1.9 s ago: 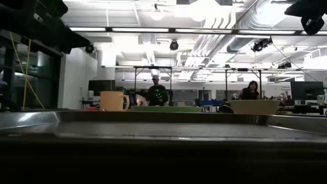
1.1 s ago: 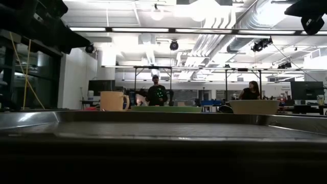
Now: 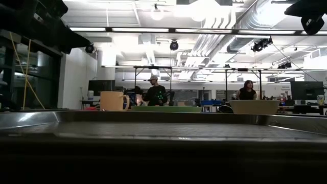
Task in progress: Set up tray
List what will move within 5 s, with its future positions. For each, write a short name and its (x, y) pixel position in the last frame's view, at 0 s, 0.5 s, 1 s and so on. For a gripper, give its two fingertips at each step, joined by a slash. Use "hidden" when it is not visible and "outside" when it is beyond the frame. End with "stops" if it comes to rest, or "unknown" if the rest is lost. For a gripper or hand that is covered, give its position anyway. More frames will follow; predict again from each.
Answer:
robot's left gripper: (90, 46)/(89, 44) (90, 46)/(89, 44) (90, 46)/(89, 44) (97, 18)/(96, 17) (88, 4)/(89, 4) (92, 11)/(92, 11) (82, 1)/(82, 1) outside outside outside outside
robot's right gripper: (283, 10)/(283, 10) (283, 10)/(283, 10) (283, 10)/(283, 10) (283, 10)/(283, 10) (281, 3)/(281, 3) outside outside (169, 19)/(169, 19) (134, 54)/(140, 59) (120, 70)/(129, 75) (118, 83)/(129, 88)

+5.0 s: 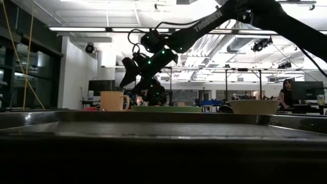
peach mug: (114, 102) (114, 102) (114, 102) (114, 102) (114, 102) (114, 102) (114, 101) (113, 96) (123, 73) (158, 52) (204, 53)
robot's right gripper: (118, 83)/(129, 88) (117, 89)/(127, 94) (116, 92)/(127, 98) (117, 91)/(124, 95) (118, 92)/(123, 94) (119, 92)/(123, 94) (118, 95)/(120, 96) (116, 101)/(117, 101) (123, 72)/(124, 73) (171, 38)/(172, 39) (225, 33)/(226, 34)

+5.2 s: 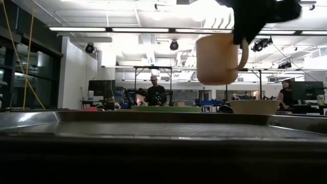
peach mug: (221, 59) (239, 91) (247, 96) (247, 101) stops
robot's right gripper: (233, 43)/(235, 45) (255, 72)/(258, 72) (259, 81)/(261, 81) (261, 88)/(267, 90) (244, 47)/(256, 55) (213, 20)/(218, 25) (186, 44)/(190, 49) (181, 75)/(185, 76) (188, 92)/(195, 94) (191, 104)/(201, 106) (189, 110)/(199, 112)

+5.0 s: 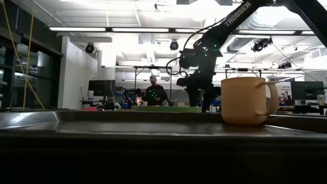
green plate: (167, 110) (163, 110) (159, 106) (155, 93) (148, 40) (147, 7) (146, 28) (146, 49) (165, 61) (201, 65) (234, 71)
robot's right gripper: (189, 110)/(199, 111) (190, 113)/(194, 114) (188, 111)/(188, 111) (177, 82)/(177, 82) (171, 35)/(171, 35) (191, 3)/(191, 3) outside (318, 9)/(318, 9) (240, 80)/(240, 80) (276, 86)/(276, 86) outside

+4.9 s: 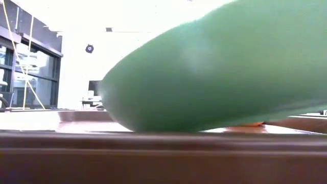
green plate: (232, 69) (238, 90) (243, 109) (248, 108) stops
robot's right gripper: outside outside (321, 83)/outside (281, 53)/(286, 53) (213, 20)/(213, 20) (227, 36)/(227, 36) (233, 56)/(233, 56) (234, 81)/(234, 81) (233, 95)/(237, 95) (228, 99)/(236, 99) (230, 106)/(236, 105)

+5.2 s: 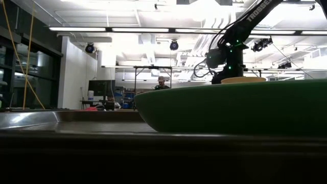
beige bowl: hidden hidden hidden hidden (249, 78) (243, 46) (237, 15) (246, 7) (265, 26) (283, 47) (286, 54)
robot's right gripper: (230, 106)/(235, 106) (229, 110)/(234, 110) (232, 110)/(232, 110) (233, 99)/(233, 99) (231, 66)/(231, 66) (227, 22)/(227, 22) outside outside outside outside (248, 6)/(248, 7)

